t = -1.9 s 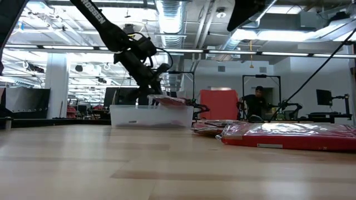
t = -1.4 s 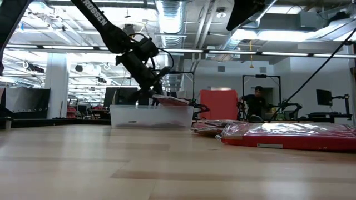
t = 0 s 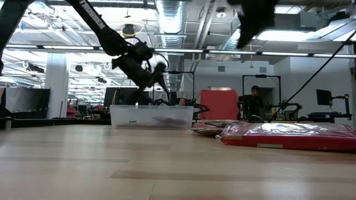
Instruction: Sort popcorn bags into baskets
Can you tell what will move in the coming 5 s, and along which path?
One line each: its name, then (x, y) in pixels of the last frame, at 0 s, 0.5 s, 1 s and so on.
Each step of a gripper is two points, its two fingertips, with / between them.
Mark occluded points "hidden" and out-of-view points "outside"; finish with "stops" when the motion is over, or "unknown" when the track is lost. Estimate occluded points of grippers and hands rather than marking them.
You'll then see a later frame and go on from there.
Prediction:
red wrapped popcorn bag: (170, 121) (170, 121) (170, 121) (170, 121) (170, 121) (170, 121) (170, 121) (170, 121) (170, 121) (170, 121) (182, 121)
red wrapped popcorn bag: (228, 124) (224, 124) (199, 124) (170, 125) (170, 125) (170, 125) (170, 124) (170, 110) (151, 58) (157, 93) (175, 97)
red wrapped popcorn bag: (236, 132) (230, 132) (195, 133) (155, 134) (151, 134) (148, 134) stops
clear plastic bin: (151, 117) (151, 117) (151, 117) (151, 117) (151, 117) (151, 117) (151, 117) (151, 117) (151, 117) (151, 117) (165, 117)
robot's left gripper: (161, 104)/(170, 92) (159, 44)/(164, 29) (128, 17)/outside (101, 63)/(110, 44) (107, 112)/(117, 94) (122, 130)/(134, 112) (144, 128)/(154, 108) (151, 108)/(151, 107) (152, 57)/(152, 57) (158, 90)/(158, 90) (175, 96)/(175, 96)
robot's right gripper: (237, 49)/(238, 49) (253, 110)/(255, 110) (209, 128)/(209, 128) (177, 90)/(178, 90) (177, 125)/(178, 125) (174, 130)/(175, 130) (174, 130)/(175, 130) (183, 107)/(183, 107) (212, 45)/(213, 45) (220, 50)/(220, 50) (222, 49)/(222, 49)

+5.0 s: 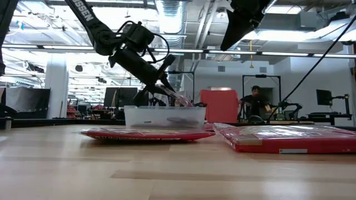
red wrapped popcorn bag: (175, 97) (176, 99) (177, 102) (178, 104) (183, 108) (184, 116) stops
red wrapped popcorn bag: (224, 127) (224, 127) (224, 127) (224, 127) (224, 127) (224, 127) (224, 127) (222, 127) (205, 128) (194, 129) (192, 129)
robot's left gripper: (175, 96)/(175, 96) (171, 79)/(171, 79) (178, 96)/(178, 96) (176, 101)/(178, 100) (178, 100)/(188, 88) (173, 97)/(185, 87) (178, 60)/(186, 44) outside outside (133, 59)/(142, 41) (141, 122)/(155, 109)
robot's right gripper: (222, 49)/(222, 49) (223, 50)/(224, 50) (228, 51)/(229, 51) (229, 51)/(230, 52) (227, 52)/(228, 52) (226, 51)/(227, 52) (242, 64)/(243, 63) (233, 112)/(233, 112) (218, 134)/(219, 134) (195, 98)/(196, 98) (205, 112)/(206, 112)

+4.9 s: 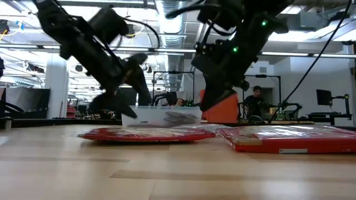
red wrapped popcorn bag: (194, 129) (186, 129) (171, 129) (170, 127) (166, 121) (149, 107) (137, 98) (142, 109) (146, 120) stops
red wrapped popcorn bag: (147, 135) (146, 135) (141, 136) (138, 136) stops
robot's left gripper: (138, 115)/(151, 101) (161, 133)/(175, 117) (163, 136)/(177, 118) (167, 131)/(169, 129) (173, 95)/(173, 95) (143, 65)/(143, 65) (137, 91)/(137, 91) (140, 99)/(140, 99) (138, 102)/(144, 96) (152, 42)/(153, 30) (143, 27)/(144, 13)
robot's right gripper: (202, 110)/(203, 110) (208, 131)/(209, 131) (190, 130)/(190, 130) (185, 128)/(185, 128) (207, 75)/(207, 75) (224, 52)/(224, 52) (221, 68)/(221, 68) (221, 69)/(221, 69) (221, 69)/(222, 69) (240, 70)/(240, 70) (328, 111)/(327, 111)

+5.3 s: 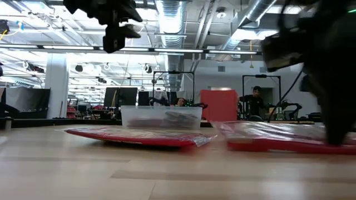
red wrapped popcorn bag: (288, 138) (205, 132) (184, 130) (179, 130) (177, 130) (177, 131) (173, 127) (162, 118) (155, 77) (144, 79) (142, 102)
red wrapped popcorn bag: (138, 137) (88, 133) (68, 132) stops
robot's left gripper: (141, 34)/(142, 20) (143, 80)/(146, 69) (150, 116)/(154, 107) (157, 125)/(162, 115) (151, 111)/(156, 101) (146, 120)/(152, 109) (148, 133)/(158, 116) (152, 127)/(157, 118) (159, 72)/(159, 71) (136, 76)/(136, 76) (145, 97)/(145, 97)
robot's right gripper: (330, 157)/(329, 156) (219, 136)/(219, 136) (202, 116)/(202, 116) (198, 135)/(198, 134) (200, 139)/(200, 139) (193, 123)/(194, 123) (187, 133)/(187, 133) (179, 131)/(179, 130) (204, 70)/(204, 70) (210, 67)/(210, 67) (212, 71)/(212, 71)

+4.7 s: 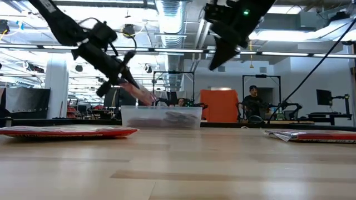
red wrapped popcorn bag: (138, 93) (145, 108) (146, 109) (149, 108) (147, 115) stops
red wrapped popcorn bag: (68, 132) (68, 132) (68, 132) (68, 132) (68, 132) (68, 132) (68, 132) (68, 132) (72, 132) (84, 132) (103, 116)
robot's left gripper: (139, 87)/(139, 87) (145, 103)/(146, 102) (145, 105)/(151, 96) (143, 96)/(149, 81) (132, 80)/(139, 63) (77, 85)/(85, 64) (58, 127)/(69, 108) (52, 128)/(61, 108) (57, 135)/(66, 114) (76, 138)/(88, 115) (90, 130)/(91, 128)
robot's right gripper: (210, 70)/(211, 69) (212, 71)/(212, 71) (213, 72)/(213, 72) (213, 72)/(213, 72) (213, 72)/(214, 72) (199, 74)/(199, 75) (159, 89)/(159, 89) (117, 121)/(117, 121) (123, 126)/(124, 126) stops

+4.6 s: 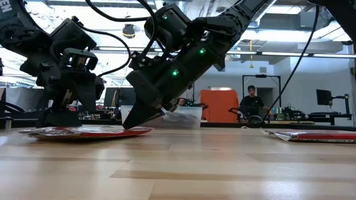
red wrapped popcorn bag: (87, 132) (107, 112) (127, 91) (147, 71) (150, 94) (156, 100) (152, 105) (153, 108) (154, 111) stops
red wrapped popcorn bag: (322, 136) (322, 136) (322, 136) (322, 136) (322, 136) (322, 136) (322, 136) (322, 136) (322, 136) (314, 136) (301, 135)
robot's left gripper: (79, 139)/(90, 118) (91, 129)/(91, 129) (122, 75)/(122, 75) (137, 65)/(137, 65) (142, 89)/(142, 89) (148, 95)/(148, 95) (142, 99)/(143, 98) (139, 101)/(144, 97) (143, 78)/(147, 66) (162, 53)/(165, 38) (164, 65)/(169, 49)
robot's right gripper: (125, 125)/(126, 125) (126, 111)/(126, 111) (166, 42)/(167, 42) (197, 27)/(197, 27) (204, 31)/(204, 31) (206, 32)/(206, 32) (207, 33)/(207, 34) (207, 36)/(208, 36) (255, 73)/(256, 73) (325, 119)/(326, 119) (285, 132)/(285, 132)

